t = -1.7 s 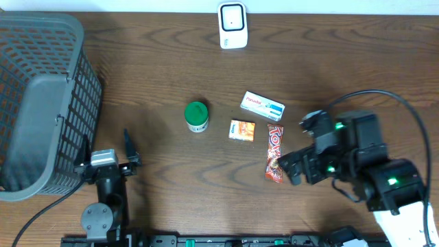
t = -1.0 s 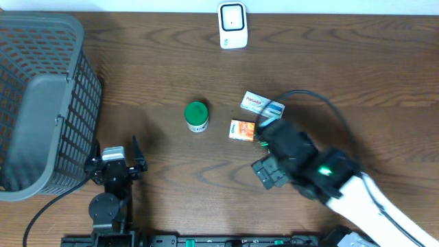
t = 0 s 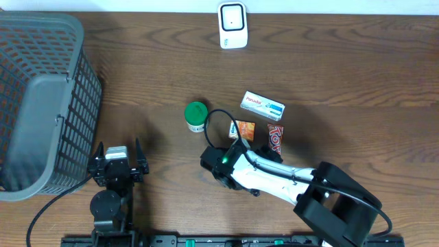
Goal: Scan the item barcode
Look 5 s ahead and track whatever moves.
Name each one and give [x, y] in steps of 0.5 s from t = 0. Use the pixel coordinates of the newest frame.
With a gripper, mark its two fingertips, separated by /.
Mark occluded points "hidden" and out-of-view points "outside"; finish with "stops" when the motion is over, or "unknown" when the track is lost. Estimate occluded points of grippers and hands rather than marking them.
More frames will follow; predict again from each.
red candy bar: [274, 153] [280, 148] [254, 148] [232, 156] [252, 161] [260, 160] [260, 160] [260, 160] [261, 159] [261, 159] [266, 171]
small orange packet: [242, 130] [242, 130] [231, 130] [220, 130] stops
right gripper: [255, 184]/[279, 156] [262, 175]/[277, 158] [249, 167]/[258, 158] [239, 167]/[245, 162] [261, 169]/[265, 165] [272, 149]/[276, 145] [253, 139]/[256, 136] [256, 153]/[263, 153] [256, 148]/[263, 149] [249, 146]/[257, 148] [254, 157]/[262, 159]

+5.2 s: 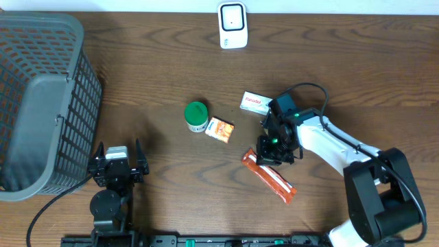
red candy bar: [269, 176] [269, 176] [265, 172] [264, 156] [264, 156] [260, 150] [259, 139] [267, 108] [261, 65] [234, 4] [230, 7]
right gripper: [257, 162]/[266, 164] [265, 187]/[281, 186] [271, 188]/[285, 177] [262, 169]/[271, 151] [250, 156]/[258, 141] [257, 142]/[265, 139] [263, 127]/[271, 132] [268, 107]/[275, 105] [259, 71]/[266, 65] [228, 10]/[237, 8] [226, 11]/[234, 8]

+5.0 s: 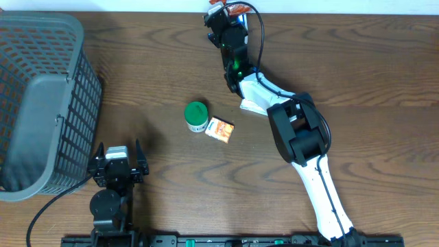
red candy bar: [230, 7] hidden [423, 45] [418, 115] stops
white Panadol box: [262, 105] [262, 105] [262, 105] [262, 105] [262, 105] [262, 105] [262, 106] [257, 109] [235, 117] [235, 85] [235, 52]
right gripper: [226, 11]/[234, 8] outside [412, 36]/[421, 36] [373, 90]/[391, 94] [283, 77]/[295, 89] [244, 104]/[258, 117] [245, 107]/[259, 119] [245, 105]/[258, 114] [227, 114]/[239, 112] [228, 81]/[240, 86] [230, 49]/[240, 60]

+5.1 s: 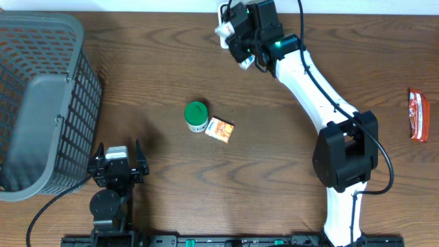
red candy bar: [418, 115] [418, 115] [418, 115] [418, 115] hidden hidden [437, 121] stops
white Panadol box: [235, 46] hidden hidden hidden [409, 126] stops
right gripper: [230, 43]/[240, 55] [224, 18]/[235, 23] [218, 17]/[232, 12] [259, 25]/[273, 26] [360, 80]/[377, 83] [321, 105]/[350, 107] [189, 92]/[233, 97] [176, 100]/[222, 110] [180, 114]/[218, 112] [179, 124]/[213, 117] [181, 130]/[212, 122]

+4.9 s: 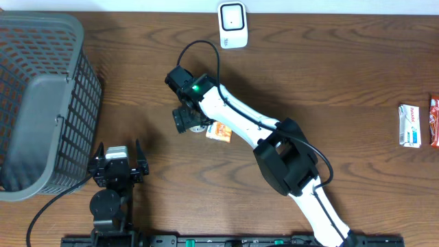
white jar with green lid: [197, 117] [202, 123] [205, 114] [207, 108] [208, 108] [208, 108] [208, 108] [212, 110] [225, 112] [247, 94] [233, 49]
small orange packet: [219, 131] [226, 137] stops
right gripper: [180, 130]/[211, 121] [188, 132]/[215, 126] [194, 127]/[215, 119] [195, 122]/[216, 111] [184, 114]/[218, 103] [192, 107]/[227, 100] [193, 112]/[229, 109] [200, 111]/[226, 111] [215, 106]/[240, 111] [239, 85]/[263, 96] [224, 39]/[245, 44]

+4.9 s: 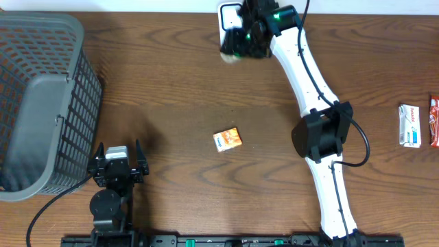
white jar with green lid: [233, 49] hidden hidden hidden hidden [390, 104] [402, 110] stops
right gripper: [225, 47]/[246, 52] [221, 10]/[241, 14] [220, 18]/[241, 15] [271, 43]/[293, 43] [334, 74]/[358, 79] [380, 74]/[404, 83] [376, 50]/[400, 58] [279, 108]/[301, 110] [217, 138]/[239, 136] [213, 136]/[239, 130] [208, 133]/[243, 120]

